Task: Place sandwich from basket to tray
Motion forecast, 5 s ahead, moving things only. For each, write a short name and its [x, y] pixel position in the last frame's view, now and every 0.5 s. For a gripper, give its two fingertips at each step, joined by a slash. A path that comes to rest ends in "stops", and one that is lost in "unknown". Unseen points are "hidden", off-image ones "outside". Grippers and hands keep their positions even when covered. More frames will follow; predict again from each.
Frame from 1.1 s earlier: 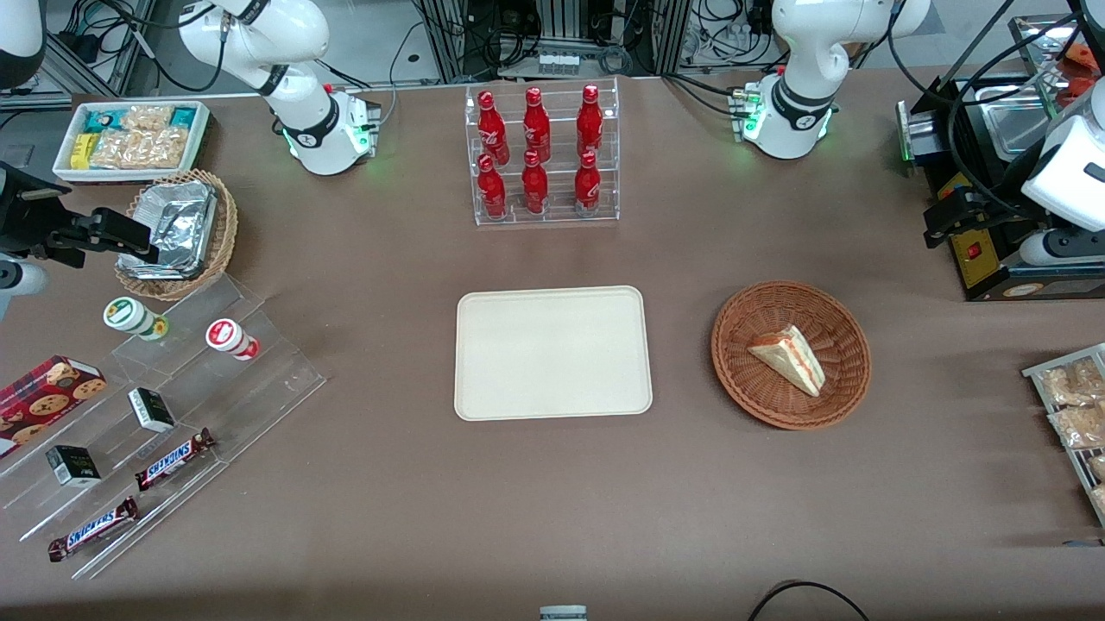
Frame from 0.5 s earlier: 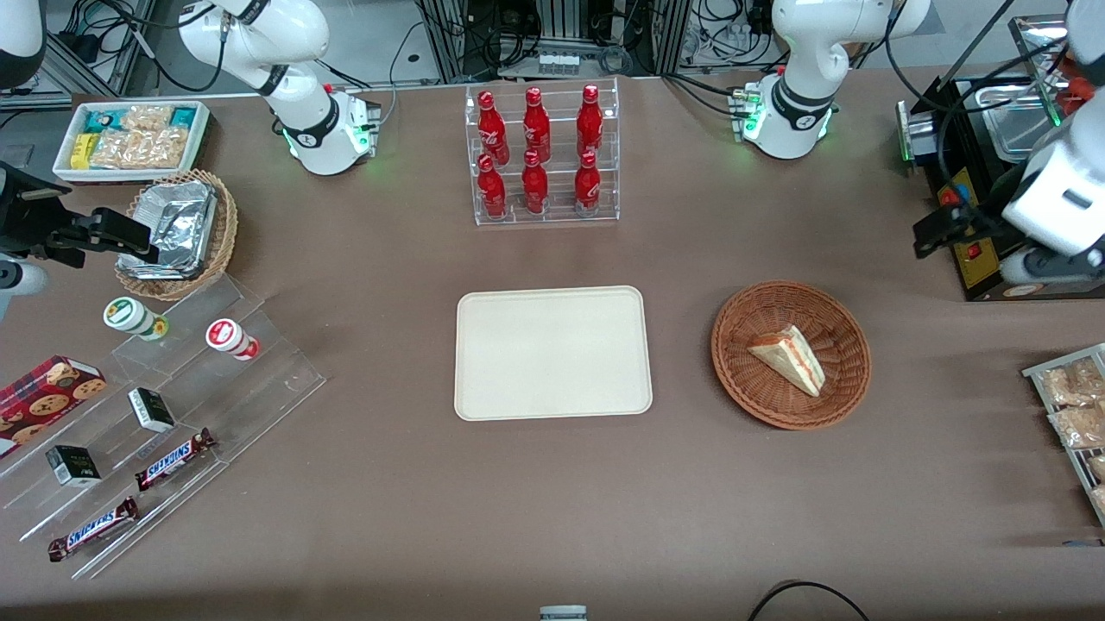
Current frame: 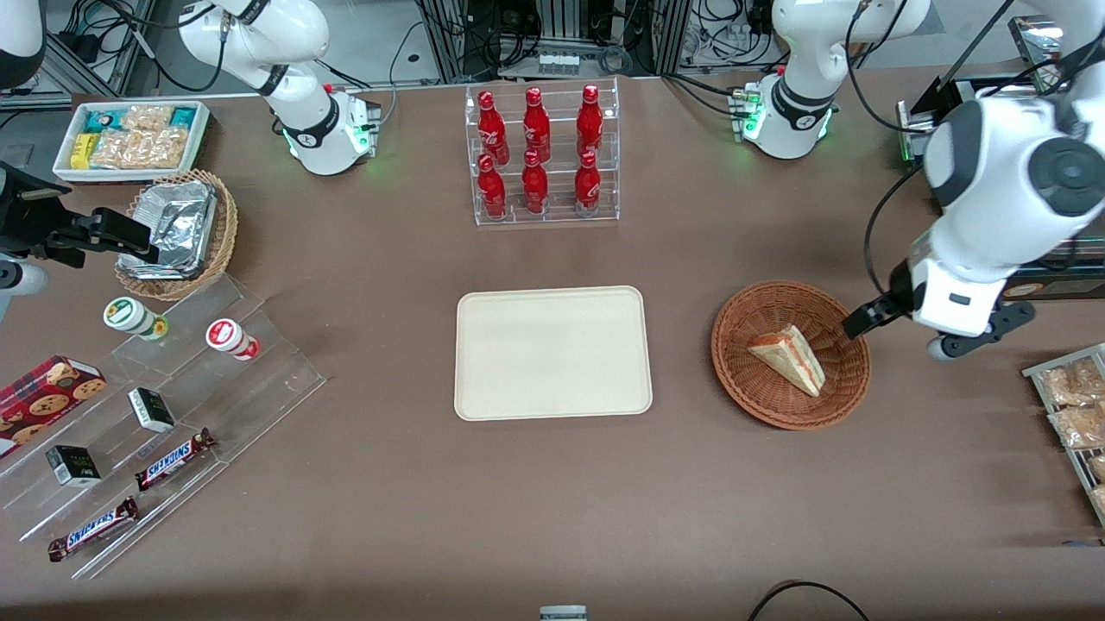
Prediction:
triangular sandwich: [789, 359] [789, 359] [789, 359] [789, 359] [799, 356] [767, 344] [669, 339] [603, 340] [564, 343] [556, 340] [556, 340]
gripper: [852, 333]/[901, 309] [804, 352]/[838, 321] [784, 369]/[816, 339] [776, 362]/[796, 344] [797, 349]/[804, 343] [781, 327]/[789, 323] [655, 304]/[662, 302] [571, 318]/[578, 318] [557, 326]/[563, 327] [549, 324]/[560, 325] [528, 324]/[572, 328]

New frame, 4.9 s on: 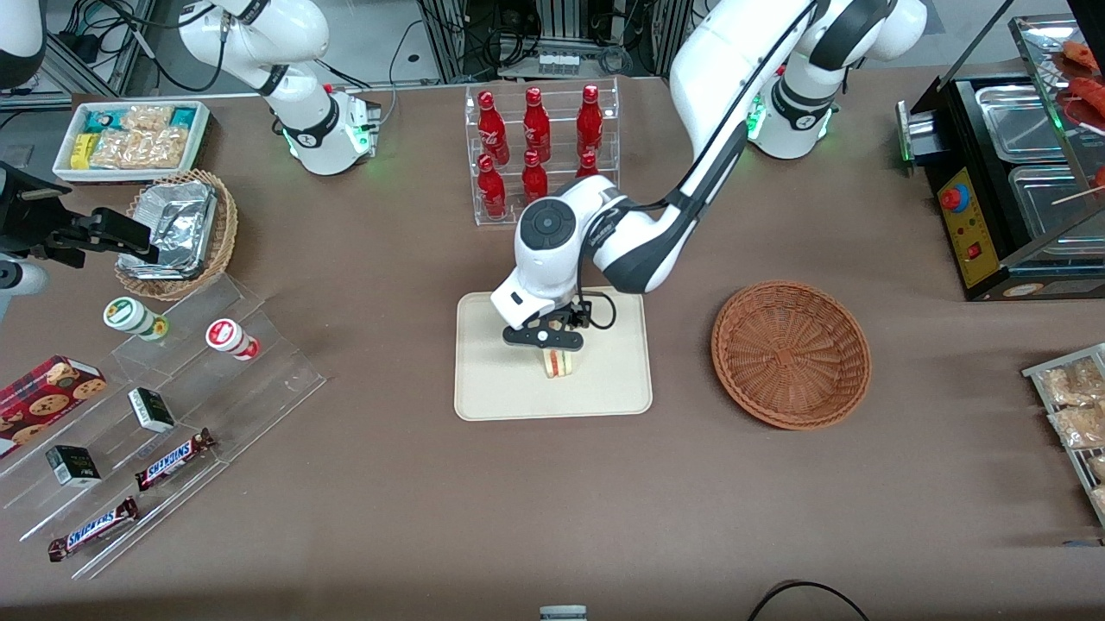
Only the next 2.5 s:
gripper: [529, 326]/[569, 329] [578, 325]/[633, 319] [719, 320]/[778, 302] [848, 275]/[914, 262] [896, 254]/[964, 248] [898, 260]/[970, 259]

